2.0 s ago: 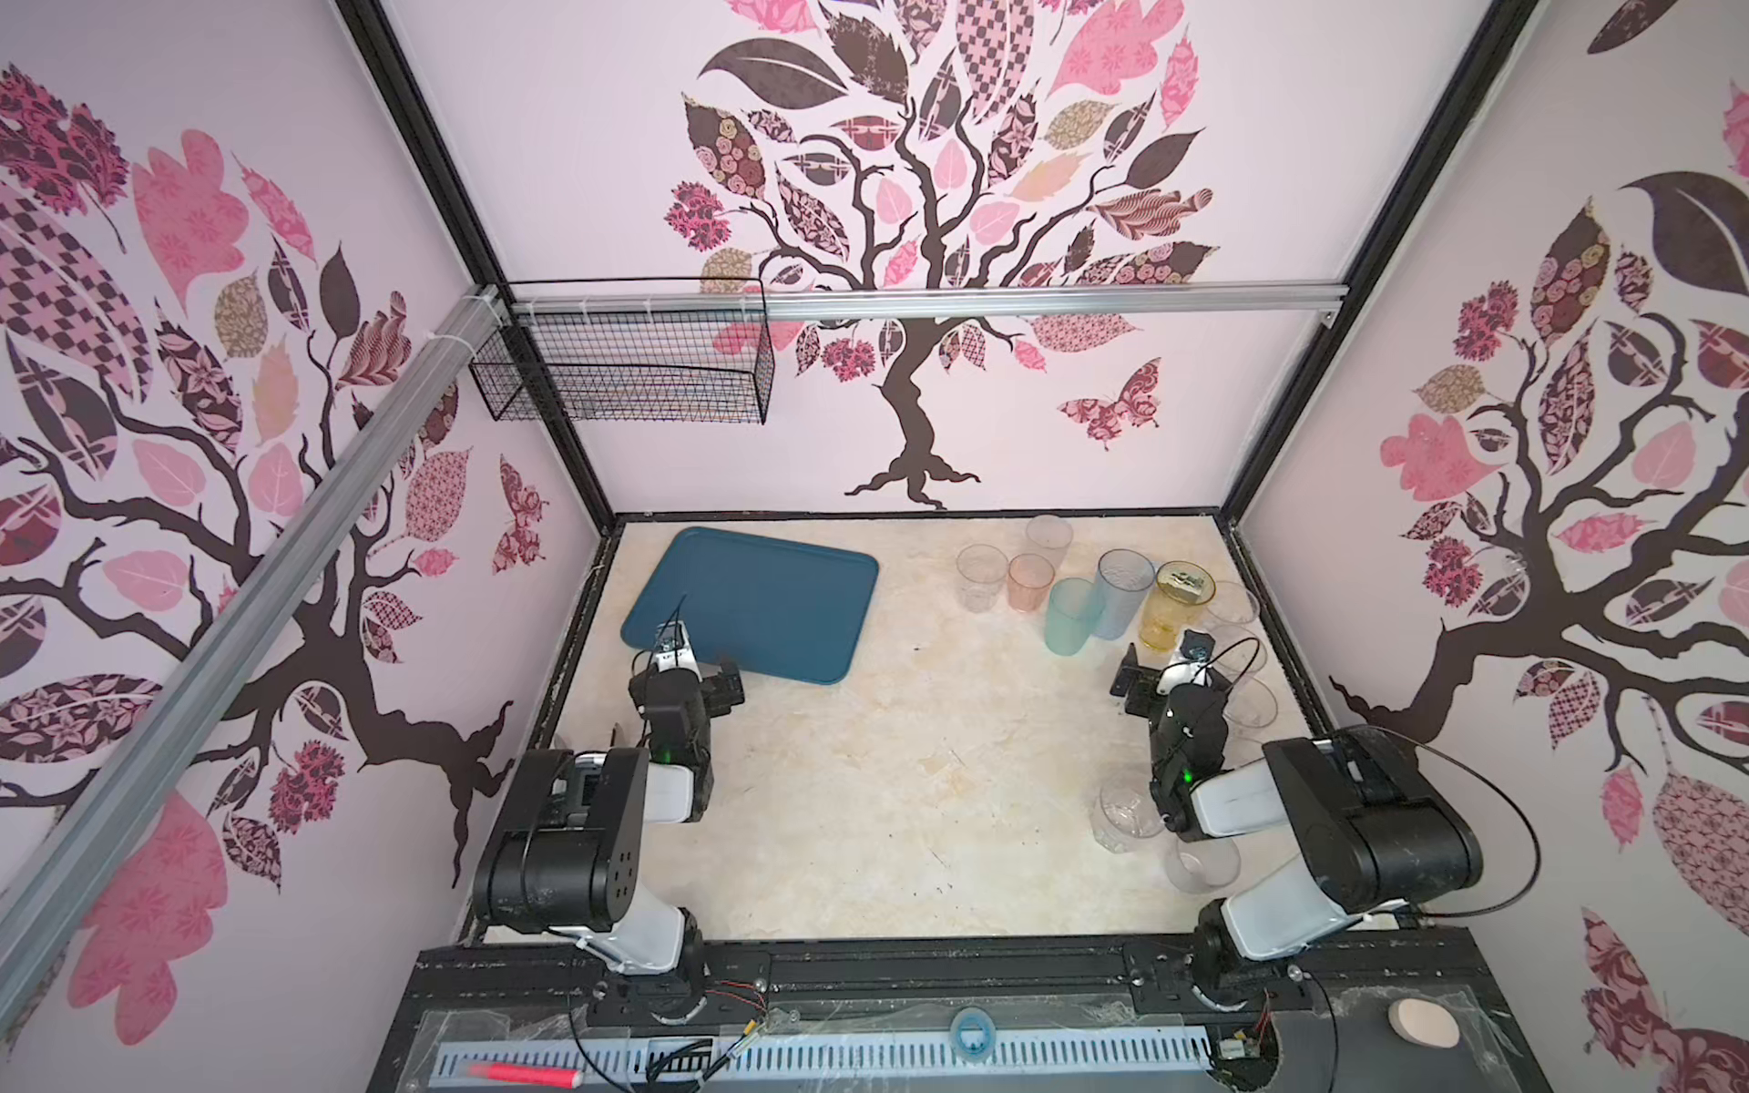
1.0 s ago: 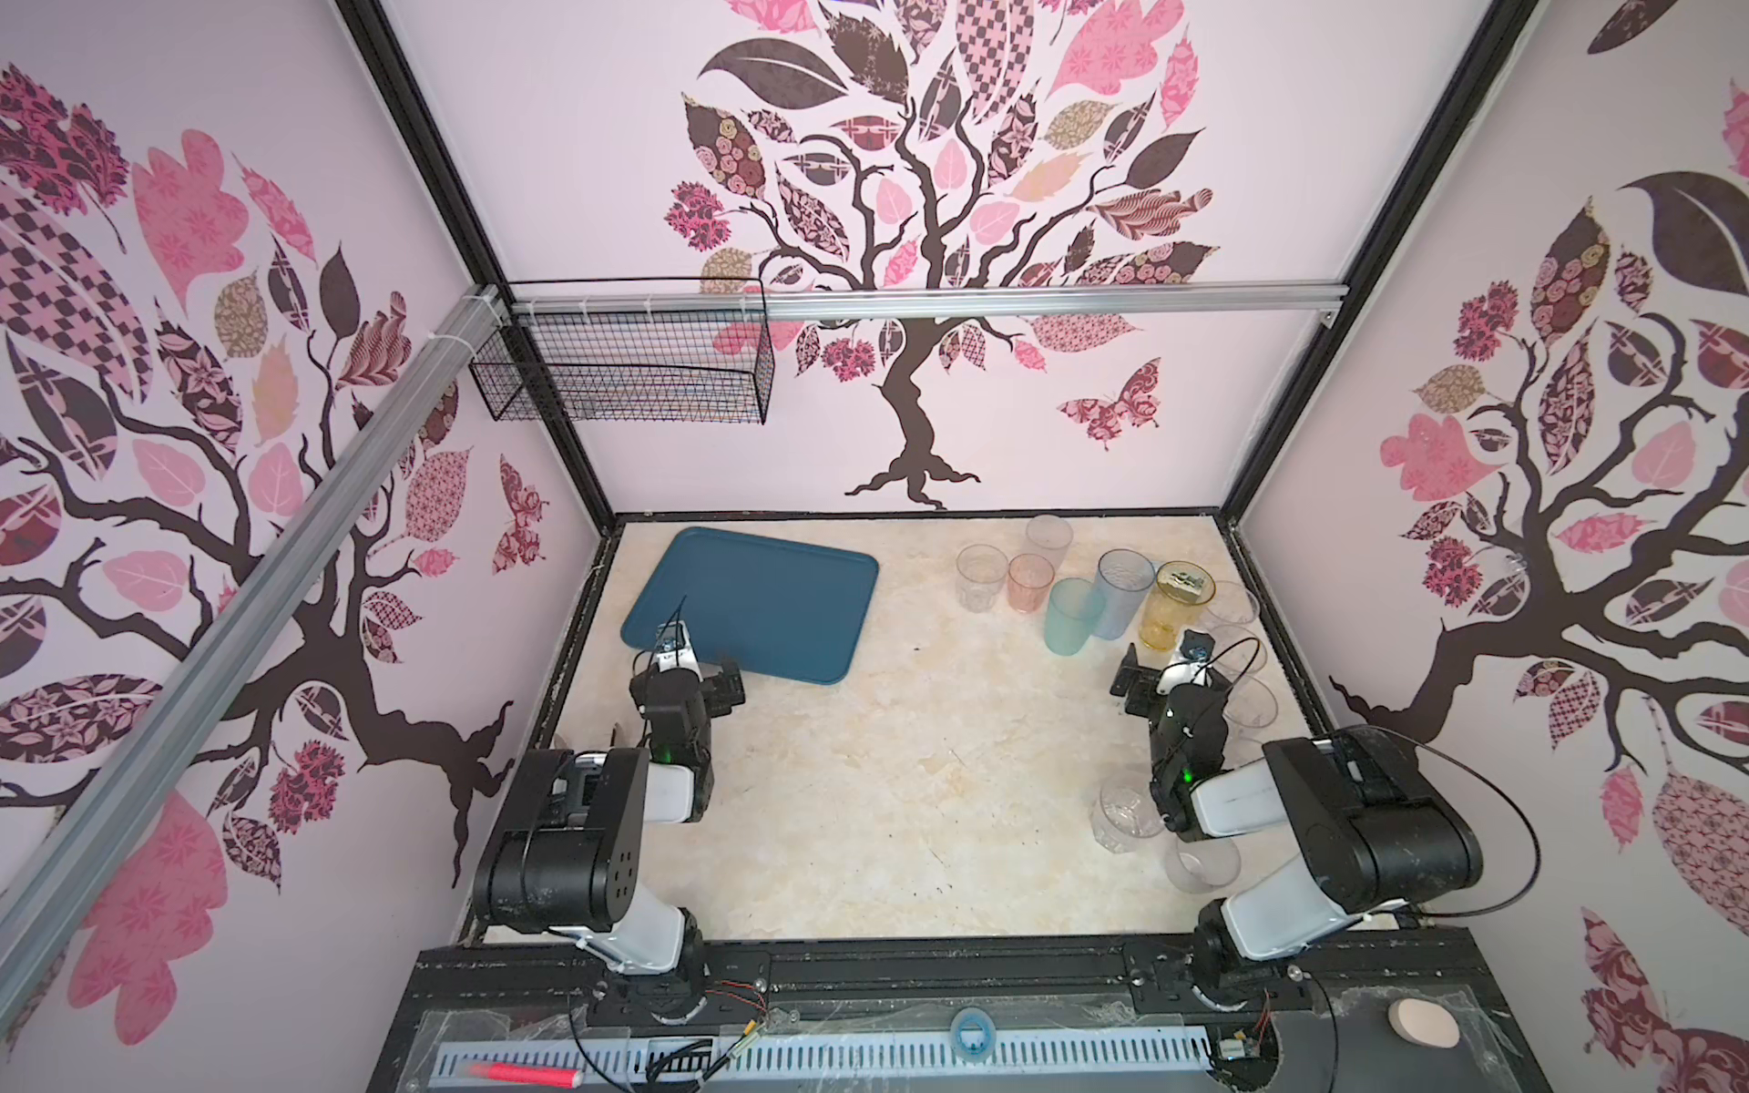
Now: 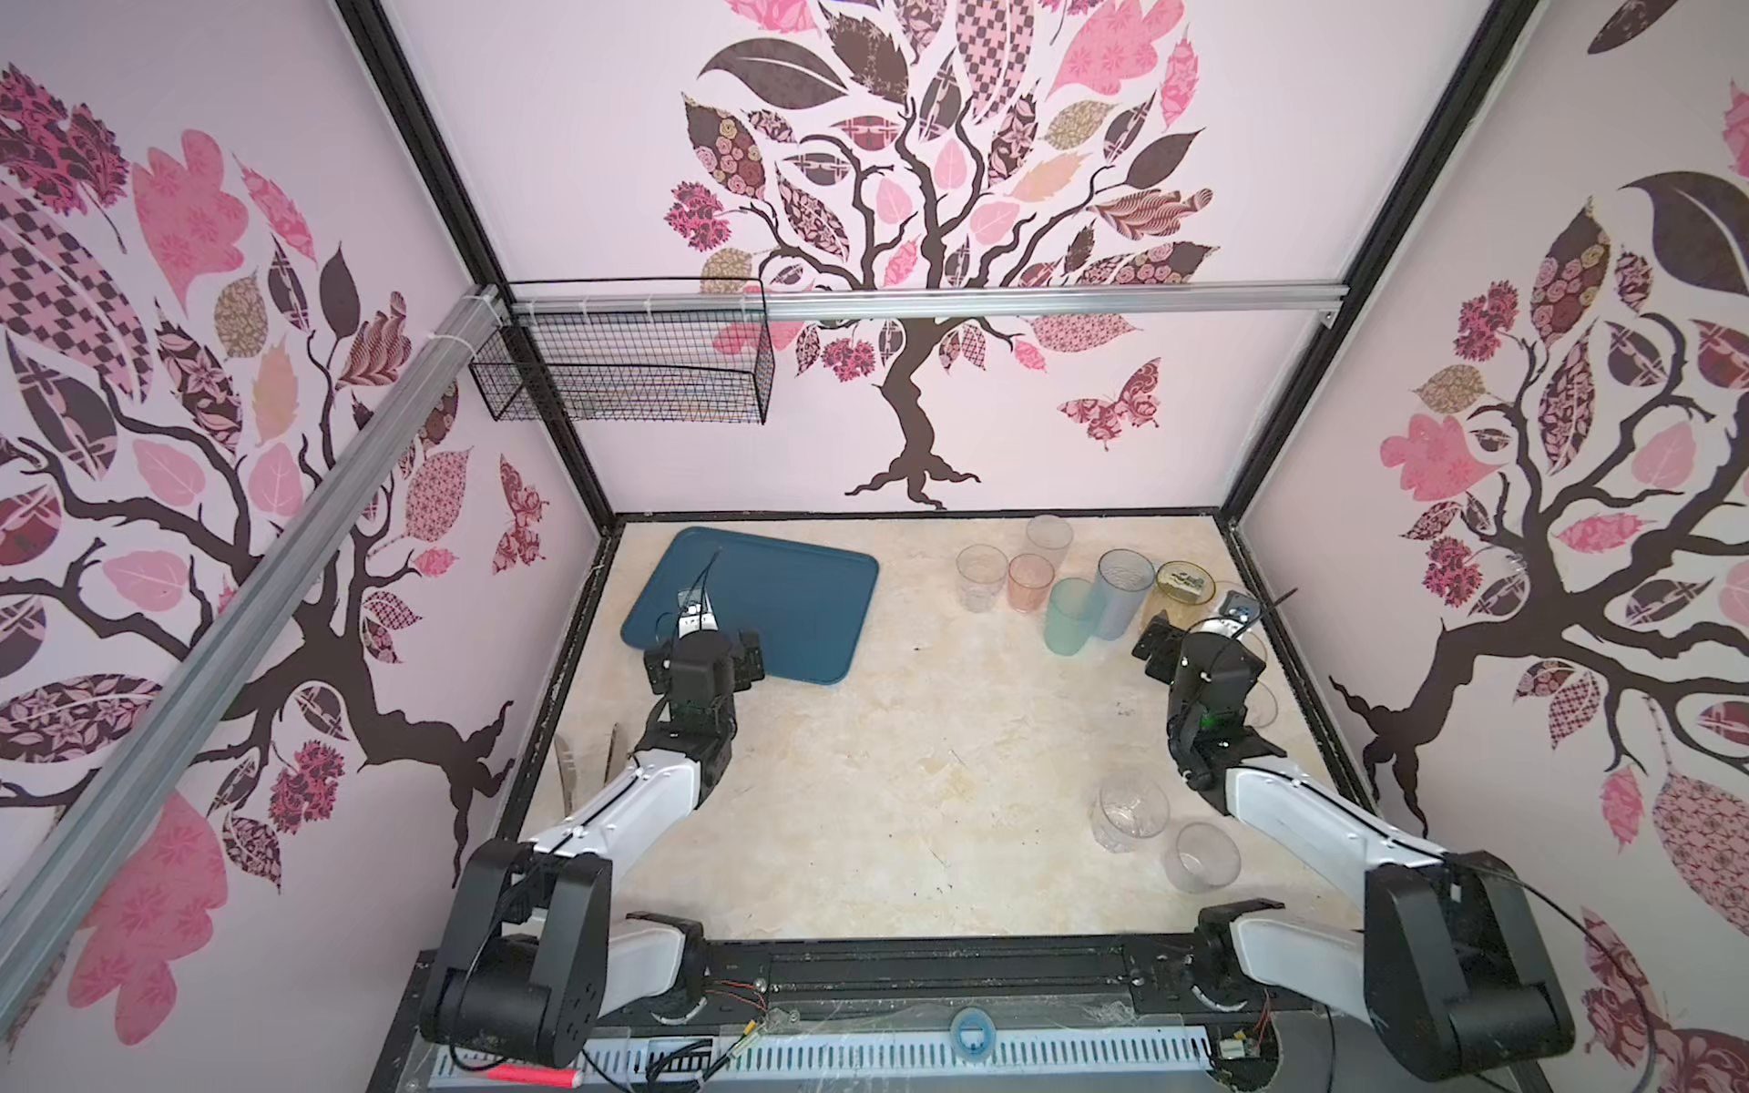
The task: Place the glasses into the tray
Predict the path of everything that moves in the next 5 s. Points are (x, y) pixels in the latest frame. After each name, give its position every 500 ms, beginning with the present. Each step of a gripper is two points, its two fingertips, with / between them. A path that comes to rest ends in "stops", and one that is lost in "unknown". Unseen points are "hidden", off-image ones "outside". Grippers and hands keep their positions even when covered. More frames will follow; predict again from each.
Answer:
dark teal tray: (752, 604) (752, 604) (752, 604) (752, 604) (752, 604) (760, 610) (779, 623) (818, 650) (858, 678) (851, 675) (835, 703)
robot's left gripper: (669, 639)/(736, 628) (714, 584)/(771, 571) (780, 646)/(823, 634) (801, 675)/(842, 663) (828, 676)/(867, 668) (829, 653)/(871, 649) (879, 702)/(923, 699) (944, 737)/(992, 739) (813, 661)/(862, 651) (790, 657)/(839, 645) (775, 656)/(824, 644)
robot's right gripper: (1161, 613)/(1229, 642) (1003, 589)/(1055, 608) (937, 651)/(990, 662) (935, 666)/(985, 677) (938, 675)/(989, 686) (941, 678)/(994, 688) (975, 660)/(1027, 675) (1001, 666)/(1051, 683) (967, 684)/(1003, 696) (955, 697)/(969, 700) (956, 699)/(959, 699)

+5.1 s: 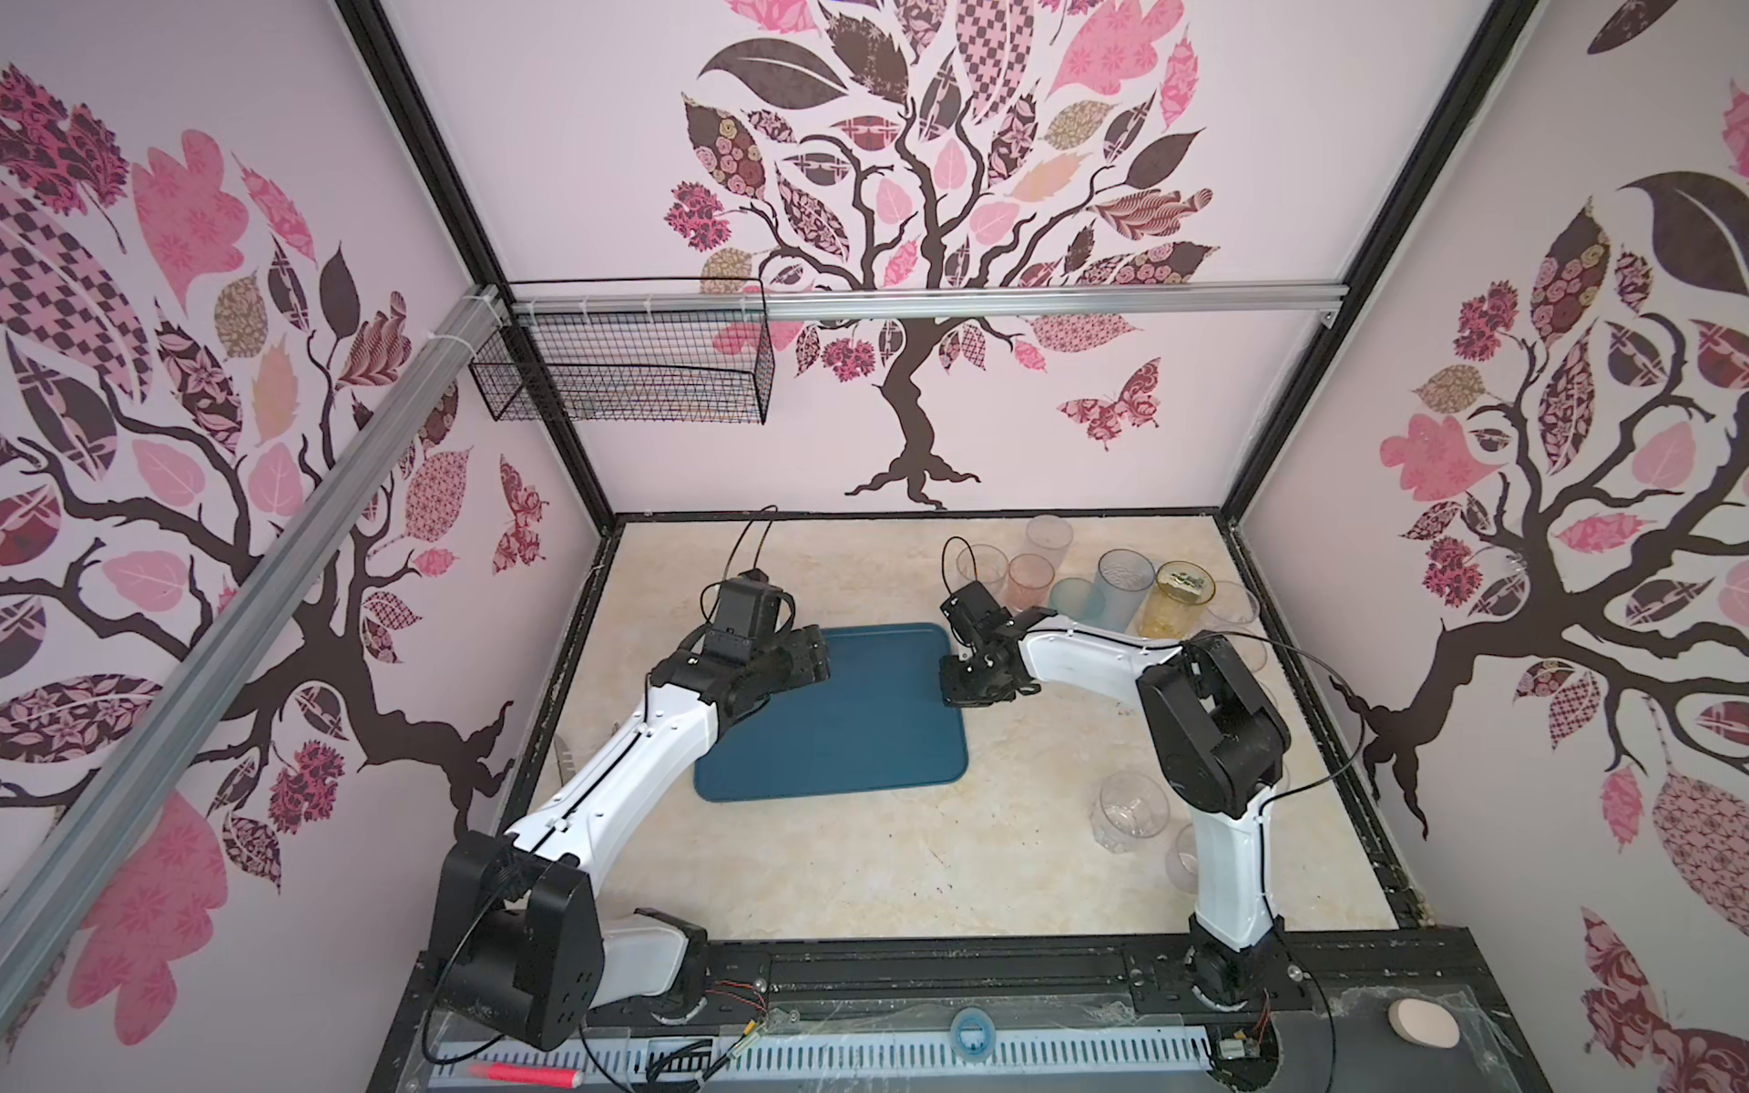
dark teal tray: (831, 710) (858, 718) (880, 724) stops
blue translucent glass: (1120, 593) (1120, 593) (1120, 593) (1120, 593) (1120, 593) (1119, 595) (1118, 595) (1111, 570) (1095, 519) (972, 588) (869, 669)
robot's left gripper: (777, 661)/(826, 649) (785, 665)/(832, 651) (786, 665)/(832, 652) (834, 683)/(882, 686) (832, 687)/(880, 692) (831, 687)/(879, 692) (831, 691)/(879, 695) (832, 694)/(880, 697) (825, 692)/(874, 696) (716, 661)/(767, 646) (676, 685)/(720, 658)
robot's right gripper: (957, 699)/(960, 699) (995, 701)/(998, 701) (1004, 703)/(1034, 704) (1109, 552)/(1142, 564) (1099, 549)/(1125, 557) (1094, 571)/(1113, 574) (1095, 565)/(1105, 567) (1100, 560)/(1105, 560) (1099, 507)/(1104, 508) (899, 548)/(904, 546) (846, 668)/(850, 666)

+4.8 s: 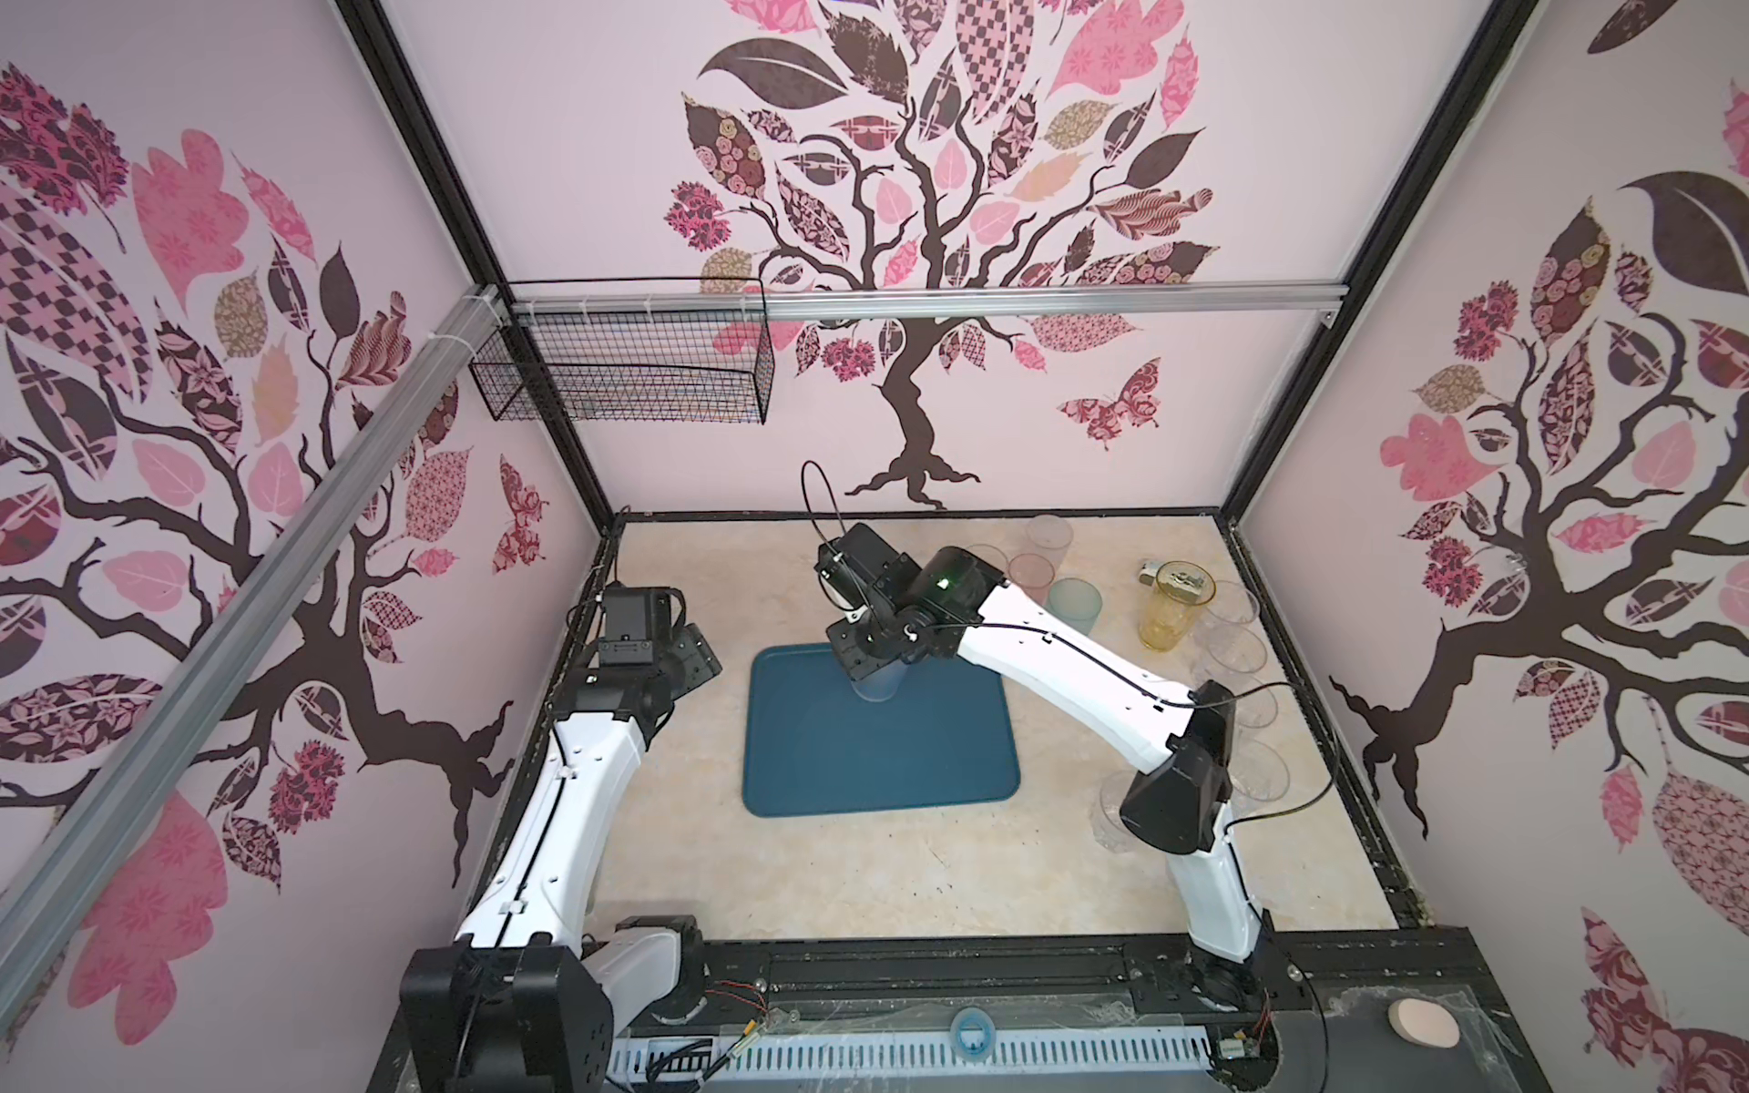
blue translucent glass: (874, 656) (861, 681) (850, 675) (850, 675) (850, 675) (850, 675) (850, 668) (779, 634) stops
robot's left gripper: (653, 677)/(701, 650) (692, 699)/(735, 673) (703, 703)/(745, 678) (718, 684)/(756, 666) (792, 666)/(831, 661) (803, 662)/(831, 660) (819, 653)/(823, 653) (744, 619)/(744, 619) (743, 630)/(744, 630) (740, 628)/(747, 628) (728, 611)/(749, 610)
robot's right gripper: (855, 646)/(858, 644) (835, 680)/(839, 678) (802, 674)/(824, 662) (834, 634)/(868, 620) (948, 658)/(983, 656) (953, 676)/(988, 675) (957, 689)/(993, 688) stops

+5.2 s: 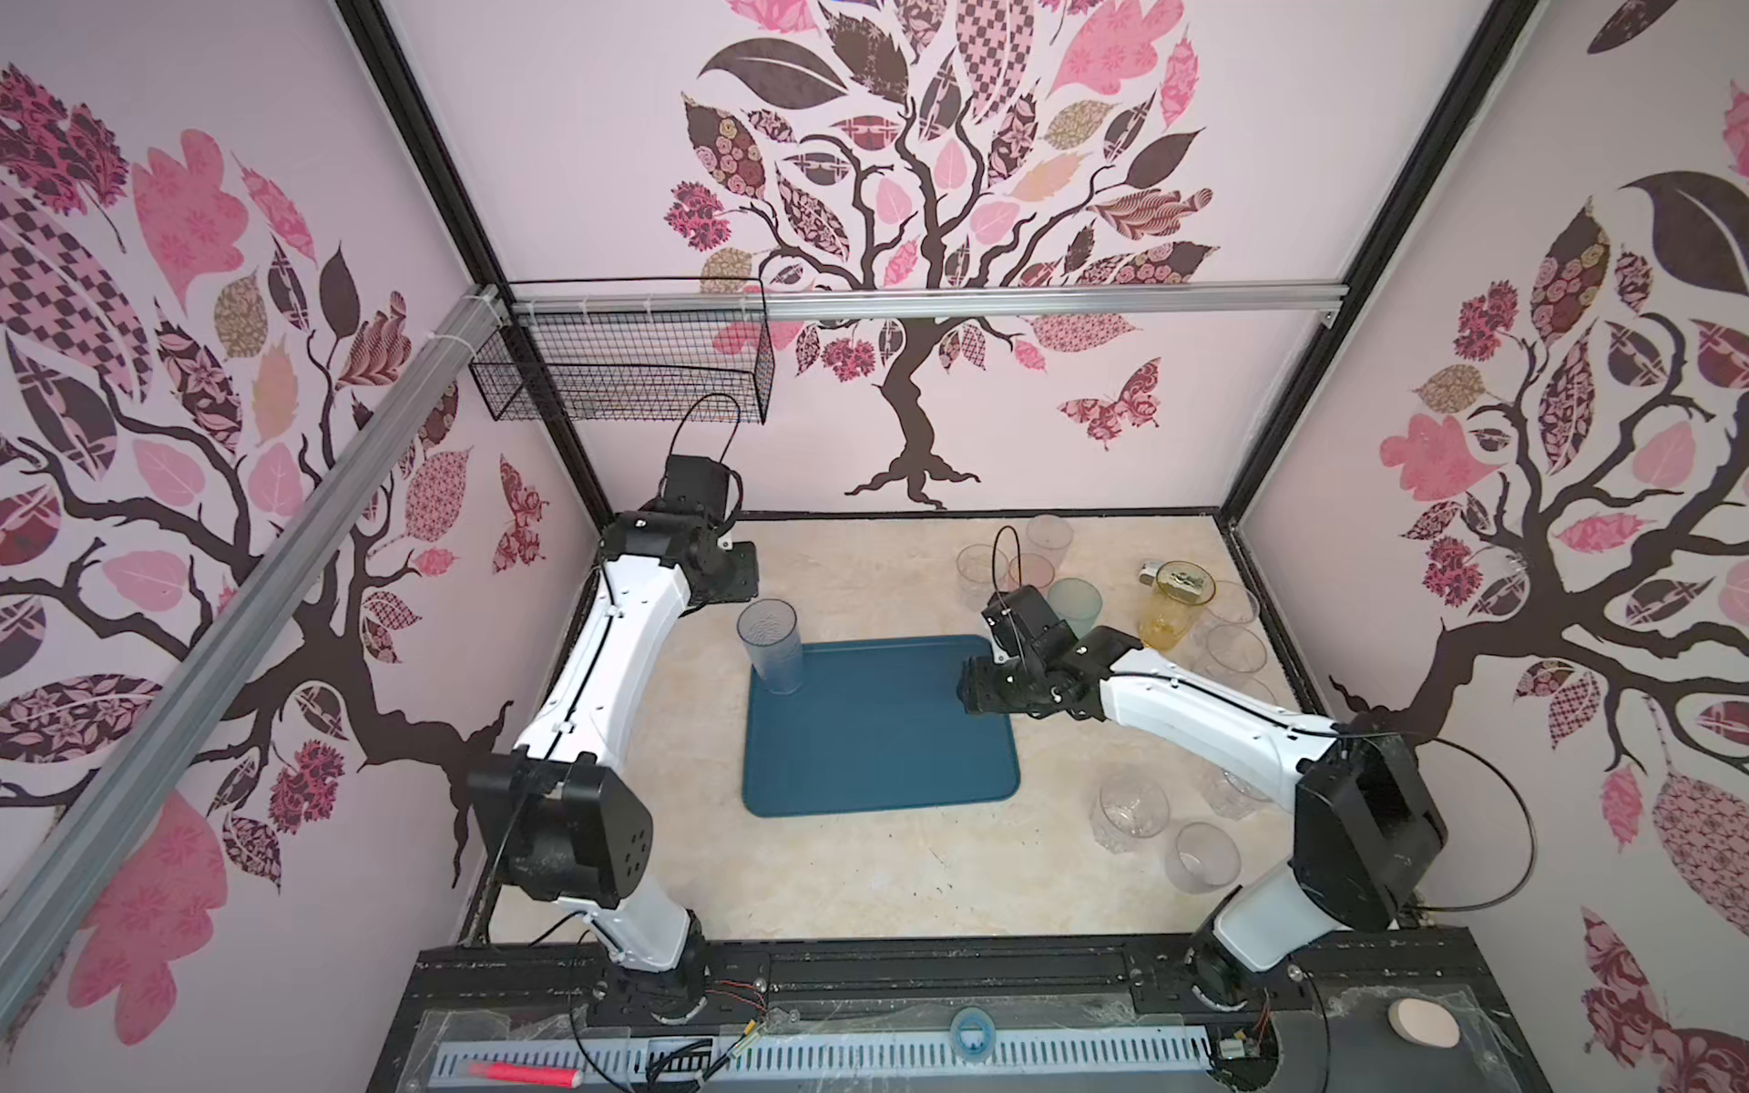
yellow translucent glass: (1172, 607) (1172, 607) (1172, 607) (1172, 607) (1172, 607) (1171, 608) (1169, 617) (1170, 654) (1135, 679) (1059, 692) (934, 717)
robot's left gripper: (717, 584)/(740, 582) (823, 597)/(849, 603) (920, 673)/(942, 684) (913, 703)/(934, 716) (908, 704)/(931, 718) (906, 703)/(929, 717) (904, 700)/(927, 714) (908, 694)/(930, 707) (902, 678)/(925, 692) (842, 668)/(870, 682) (721, 679)/(752, 677)
robot's right gripper: (957, 693)/(997, 692) (985, 650)/(1035, 653) (1146, 541)/(1190, 570) (1195, 509)/(1230, 538) (1156, 560)/(1190, 580) (1133, 570)/(1158, 581) (1142, 587)/(1147, 589) (1143, 636)/(1148, 638) (1103, 674)/(1108, 675) (1031, 685)/(1036, 684) (904, 724)/(909, 722)

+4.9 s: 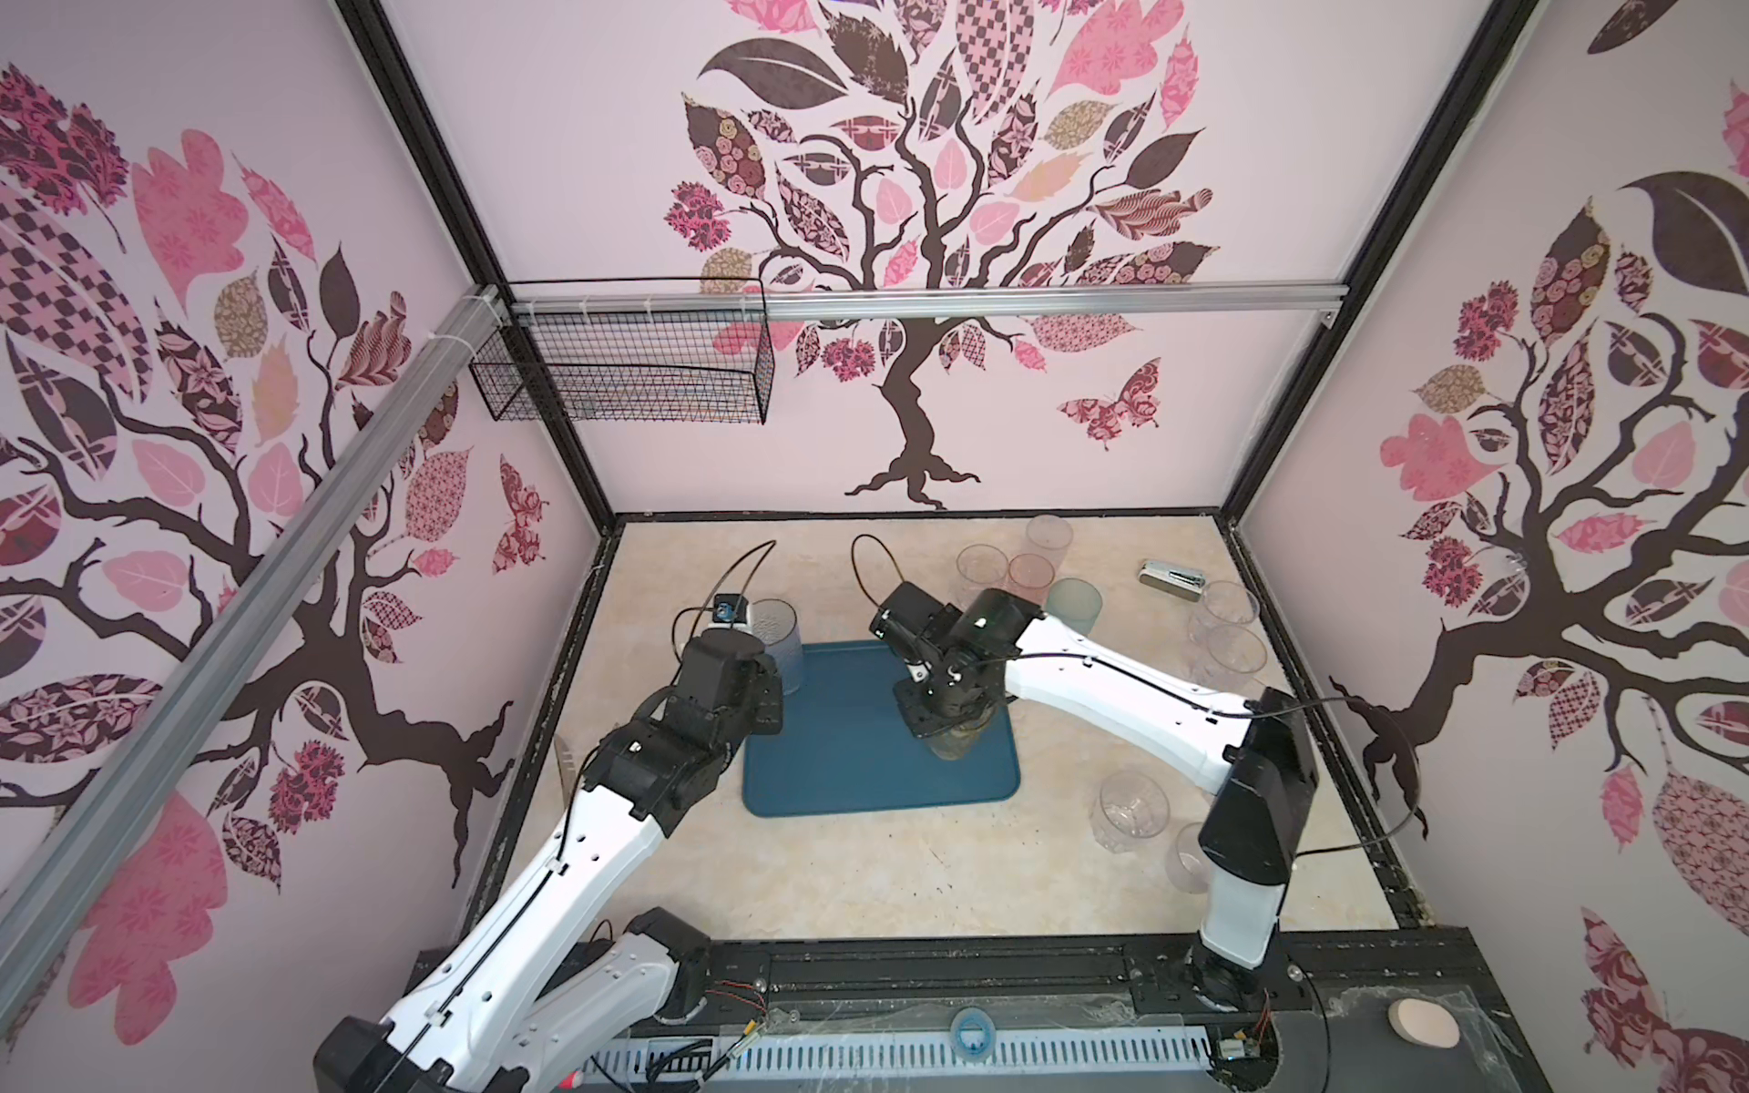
yellow translucent glass: (954, 716) (893, 720) (891, 724) (891, 724) (891, 724) (891, 724) (877, 710) (806, 699) (768, 705) stops
robot's left gripper: (740, 672)/(771, 673) (710, 694)/(740, 689) (725, 706)/(754, 699) (801, 703)/(831, 699) (841, 698)/(873, 699) (849, 699)/(873, 700) (844, 693)/(846, 693) (721, 682)/(722, 682) (734, 691)/(735, 691) stops
robot's right gripper: (927, 718)/(932, 716) (865, 732)/(870, 730) (838, 708)/(863, 696) (955, 628)/(996, 628) (965, 673)/(1017, 674) (963, 671)/(1015, 672) (968, 684)/(1021, 685) (962, 689)/(1013, 688) (967, 709)/(1017, 708) stops

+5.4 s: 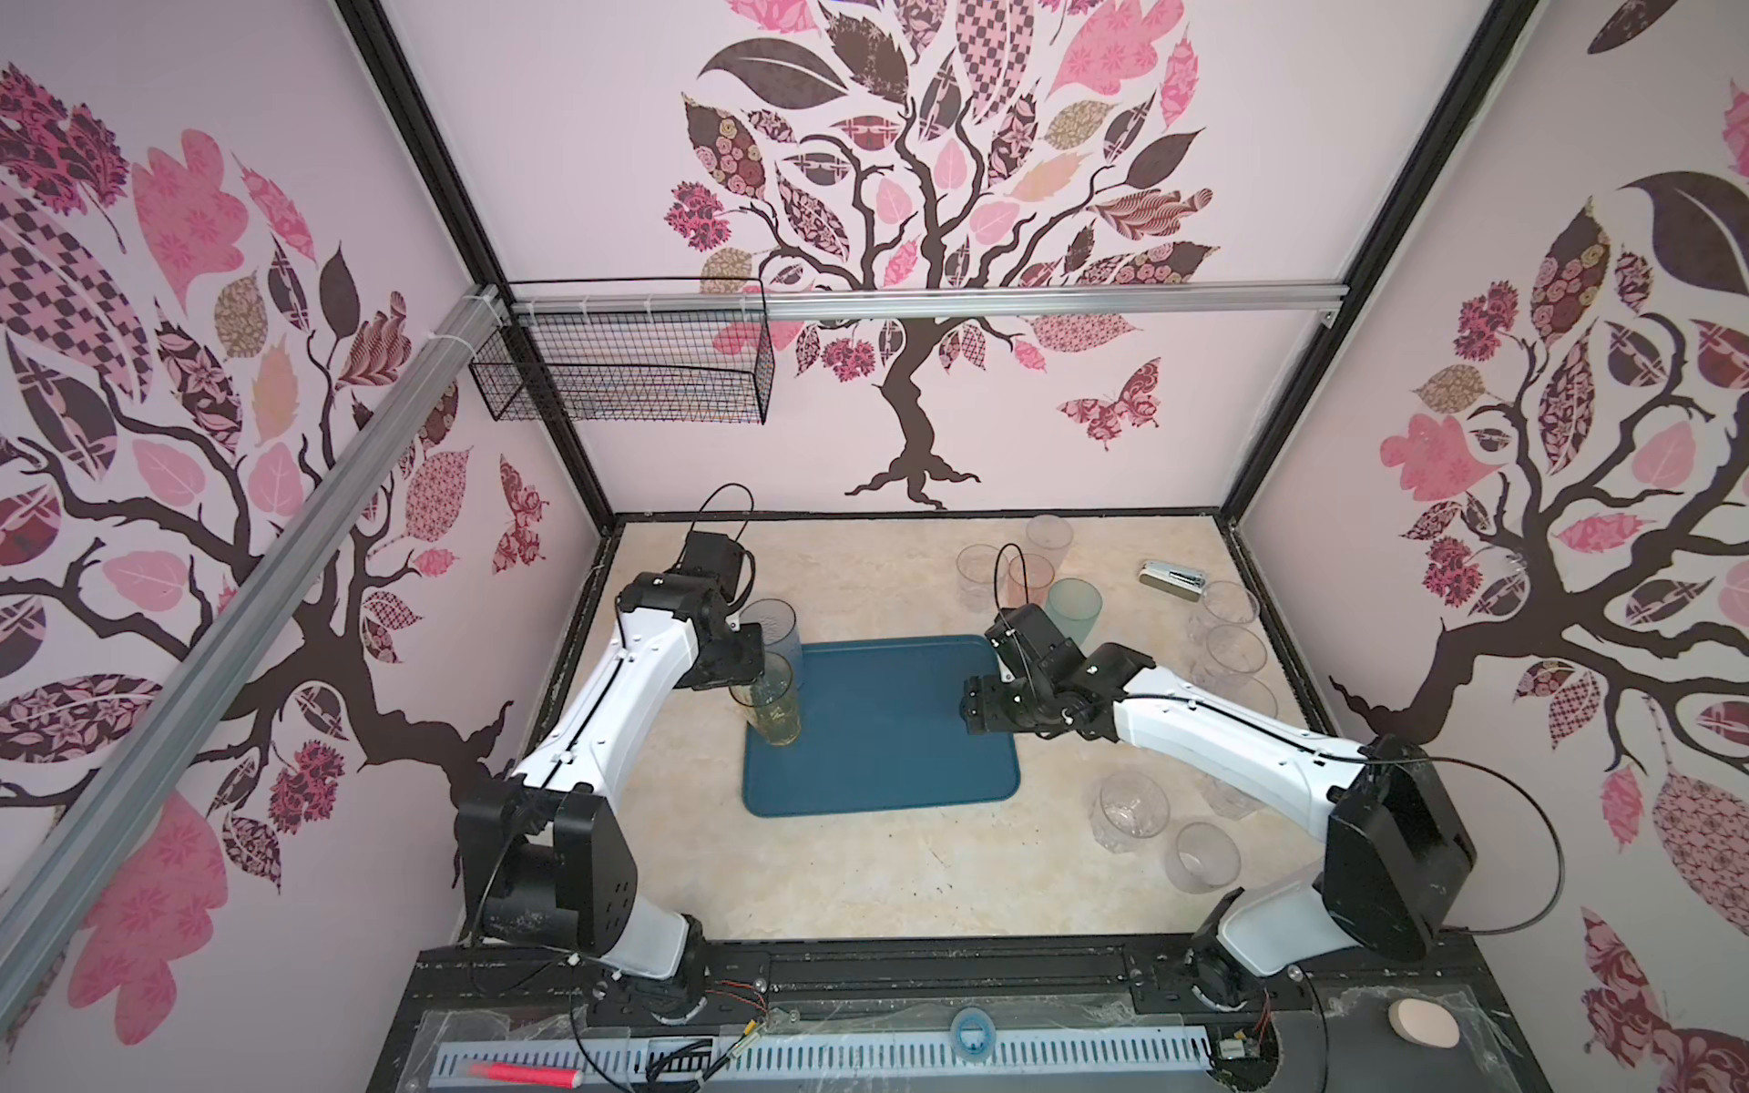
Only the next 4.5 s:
mint green glass: (1068, 615) (1068, 615) (1068, 615) (1068, 615) (1068, 615) (1066, 619) (1030, 644) (955, 696) (880, 749) (857, 765)
robot's left gripper: (724, 675)/(747, 672) (722, 645)/(750, 643) (884, 672)/(911, 682) (923, 716)/(949, 730) (912, 708)/(937, 727) (907, 703)/(933, 721) (854, 662)/(886, 679) (724, 650)/(775, 656) (692, 668)/(746, 670) (707, 683)/(746, 685)
robot's right gripper: (962, 710)/(1012, 709) (962, 703)/(1013, 702) (1057, 595)/(1103, 617) (1092, 578)/(1134, 603) (1085, 611)/(1113, 625) (1092, 626)/(1096, 628) (1067, 634)/(1070, 635) (976, 719)/(979, 718) (899, 741)/(902, 740) (880, 758)/(884, 756)

